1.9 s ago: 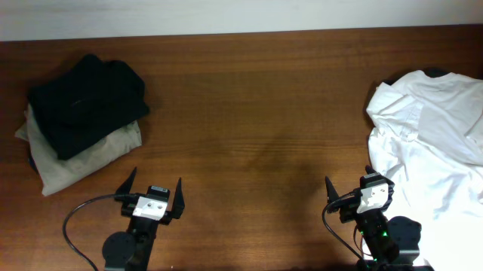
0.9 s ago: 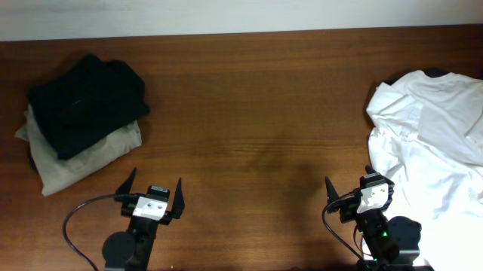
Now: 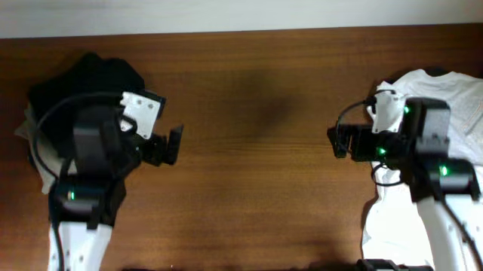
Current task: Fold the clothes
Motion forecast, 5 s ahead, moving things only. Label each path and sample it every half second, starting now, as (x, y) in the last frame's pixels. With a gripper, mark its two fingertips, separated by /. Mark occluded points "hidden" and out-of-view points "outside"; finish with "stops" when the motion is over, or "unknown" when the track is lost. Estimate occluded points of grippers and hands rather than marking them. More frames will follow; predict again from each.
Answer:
white T-shirt: (430, 166) (430, 166) (430, 159) (320, 149) (293, 148) (280, 145) (260, 149) (232, 126) (239, 124) (265, 115) (265, 115)
robot's left gripper: (138, 113)/(180, 129) (156, 102)/(192, 114) (156, 102)/(192, 114) (121, 82)/(165, 94) (194, 90)/(223, 101) (178, 126)/(178, 126) (204, 87)/(206, 87) (148, 93)/(148, 93) (111, 62)/(130, 61) (136, 103)/(163, 109) (138, 112)/(166, 117)
robot's right gripper: (329, 132)/(365, 130) (403, 126)/(420, 146) (427, 71)/(427, 71) (202, 118)/(227, 101) (324, 76)/(356, 77) (334, 85)/(370, 87) (322, 105)/(353, 108) (317, 109)/(350, 114) (335, 113)/(349, 118) (383, 79)/(394, 89) (413, 84)/(440, 96)

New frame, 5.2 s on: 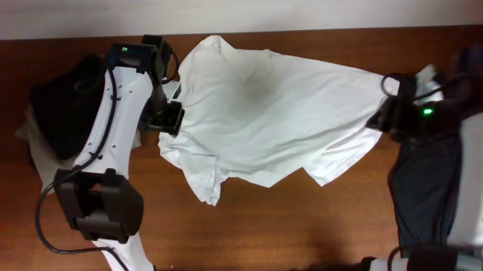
white T-shirt: (265, 115) (265, 115) (269, 120) (266, 131) (262, 138) (257, 141) (252, 145) (252, 145) (253, 144) stops
robot's left gripper: (150, 133)/(175, 137) (129, 128)/(156, 128) (127, 130)/(156, 129) (179, 167)/(184, 168) (156, 145)/(161, 144) (139, 168)/(145, 167) (159, 131)/(169, 131) (191, 197)/(206, 201) (187, 202)/(187, 202) (168, 161)/(168, 161) (163, 156)/(184, 161)
robot's right gripper: (364, 125)/(387, 136) (316, 176)/(328, 187) (396, 182)/(396, 182) (395, 170)/(395, 170) (394, 168)/(397, 169) (367, 143)/(373, 145) (350, 142)/(363, 148) (355, 139)/(374, 147) (355, 140)/(374, 147) (355, 139)/(375, 147) (365, 154)/(388, 167)

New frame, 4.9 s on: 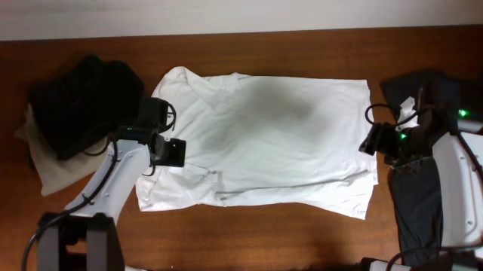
white T-shirt: (256, 142) (256, 142) (256, 140) (256, 139) (257, 137) (258, 133) (258, 129) (259, 125) (259, 125) (259, 126) (266, 137)
robot's left gripper: (147, 155)/(177, 157) (179, 165)/(179, 165) (170, 151)/(170, 151) (169, 151)/(169, 151) (164, 148)/(164, 148) (155, 154)/(155, 154) (153, 118)/(153, 118) (147, 137)/(166, 140) (149, 164)/(165, 164) (150, 163)/(165, 162) (149, 165)/(169, 164)
robot's right gripper: (360, 148)/(384, 159) (376, 175)/(395, 192) (356, 201)/(374, 218) (358, 208)/(359, 209) (372, 186)/(372, 186) (368, 171)/(368, 171) (365, 130)/(365, 131) (364, 150)/(375, 161) (354, 158)/(364, 163) (357, 165)/(357, 165) (377, 159)/(388, 164)

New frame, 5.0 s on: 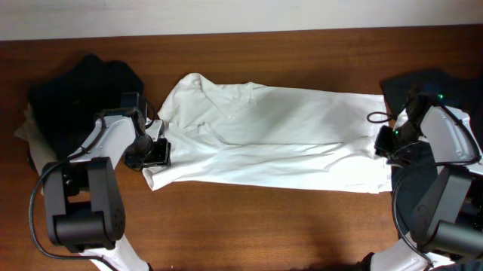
white T-shirt: (266, 137) (265, 137) (265, 136) (265, 136) (266, 142) (260, 152) (260, 152) (260, 152) (260, 154) (259, 157) (256, 167)
robot's left gripper: (149, 165)/(169, 164) (151, 125)/(173, 126) (188, 108)/(188, 108) (147, 139)/(173, 141) (154, 170)/(154, 170) (130, 181)/(146, 178) (217, 106)/(232, 110) (225, 120)/(225, 120) (194, 98)/(194, 98) (179, 100)/(179, 100) (168, 124)/(168, 124)
robot's right gripper: (377, 159)/(388, 164) (362, 158)/(364, 159) (362, 158)/(364, 159) (357, 157)/(365, 162) (351, 171)/(370, 183) (373, 179)/(386, 186) (368, 134)/(384, 143) (368, 133)/(384, 143) (372, 98)/(387, 106) (373, 114)/(374, 114) (387, 141)/(388, 142)

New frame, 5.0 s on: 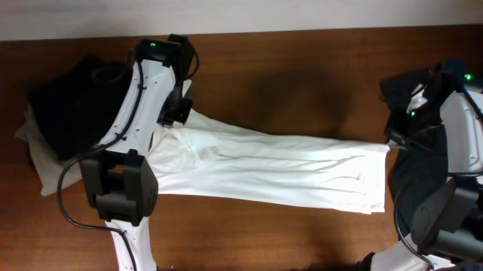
white T-shirt: (256, 167) (255, 170) (254, 170) (250, 170) (246, 168) (246, 168) (246, 169) (246, 169) (247, 169) (242, 165) (235, 159)
robot's left gripper: (168, 124)/(168, 124) (153, 158)/(162, 161) (160, 136)/(168, 137) (162, 122)/(181, 121) (142, 148)/(155, 145) (164, 134)/(165, 134) (152, 131)/(159, 130) (157, 150)/(158, 149) (160, 149)/(167, 147) (138, 131)/(151, 126) (178, 157)/(178, 157)
robot's right gripper: (387, 141)/(388, 142) (378, 184)/(392, 191) (362, 164)/(378, 172) (357, 181)/(360, 184) (356, 180)/(359, 182) (353, 180)/(359, 185) (353, 166)/(365, 173) (363, 165)/(364, 166) (362, 163)/(362, 163) (359, 143)/(378, 153) (347, 138)/(347, 138)

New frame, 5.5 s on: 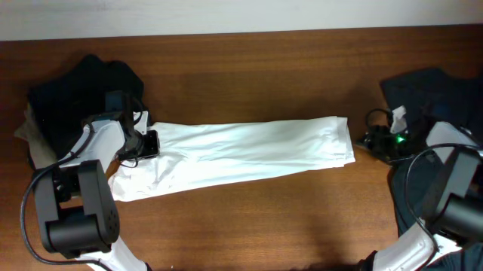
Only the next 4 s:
white T-shirt: (229, 154) (231, 158) (250, 152) (246, 154) (246, 154) (224, 153) (195, 153) (202, 154) (201, 154)
robot's left gripper: (148, 155)/(156, 154) (137, 123)/(155, 122) (132, 124)/(152, 124) (131, 126)/(152, 125) (149, 152)/(171, 150) (204, 161)/(211, 161) (189, 127)/(191, 128) (170, 132)/(170, 132) (191, 129)/(191, 129)
robot's right gripper: (354, 143)/(367, 152) (340, 151)/(340, 151) (278, 142)/(278, 142) (283, 135)/(301, 134) (274, 135)/(285, 136) (302, 140)/(313, 142) stops

